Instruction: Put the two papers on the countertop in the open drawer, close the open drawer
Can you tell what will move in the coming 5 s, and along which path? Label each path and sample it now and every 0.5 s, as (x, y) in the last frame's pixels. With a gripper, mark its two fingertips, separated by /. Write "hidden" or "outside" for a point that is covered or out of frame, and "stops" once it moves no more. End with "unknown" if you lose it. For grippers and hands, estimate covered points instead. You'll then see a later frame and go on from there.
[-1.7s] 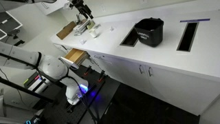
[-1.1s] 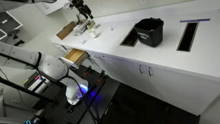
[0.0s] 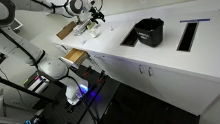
crumpled white paper: (111, 29) (111, 29) (111, 29) (111, 29) (111, 29) (111, 29) (111, 29) (111, 28) (110, 28) (106, 26) (101, 25)
gripper: (105, 21)/(98, 24) (107, 24)/(101, 26) (110, 25)/(103, 25) (110, 28)/(104, 28) (112, 28)/(106, 29) (113, 28)/(107, 29) (113, 29)/(110, 29) (111, 29)/(111, 29) (111, 27)/(111, 27) (106, 28)/(106, 28) (101, 29)/(101, 29)

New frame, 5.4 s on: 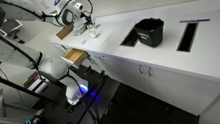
crumpled white paper: (93, 22) (77, 26) (72, 34) (71, 41) (73, 46) (76, 50) (78, 53) (80, 53) stops
gripper: (92, 24)/(92, 24) (77, 22)/(77, 22) (71, 32)/(71, 32) (70, 42)/(70, 42) (73, 46)/(73, 46) (75, 46)/(74, 47) (74, 43)/(70, 46) (78, 34)/(74, 38) (83, 32)/(79, 37) (81, 36)/(76, 40) (83, 37)/(78, 41)

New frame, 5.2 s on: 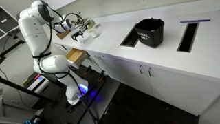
crumpled white paper: (83, 42) (83, 42) (82, 42) (81, 42) (75, 44) (71, 47) (70, 51) hidden hidden hidden hidden
gripper: (83, 38)/(78, 41) (83, 39)/(79, 42) (82, 41)/(81, 42) (80, 41)/(80, 41) (73, 43)/(73, 43) (71, 47)/(71, 47) (72, 49)/(70, 50) (73, 49)/(69, 51) (73, 48)/(69, 51) (64, 50)/(60, 53) (59, 58)/(55, 60)

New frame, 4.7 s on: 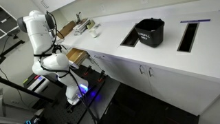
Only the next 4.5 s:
wooden drawer with white front: (75, 58) (75, 58) (75, 58) (75, 58) (75, 58) (77, 56) (78, 54) (80, 53) stops
gripper: (61, 52)/(57, 55) (59, 59)/(56, 61) (61, 62)/(60, 63) (63, 63)/(63, 63) (65, 62)/(65, 62) (69, 59)/(69, 59) (73, 55)/(73, 55) (77, 53)/(77, 53) (77, 53)/(77, 53) (68, 52)/(68, 52)

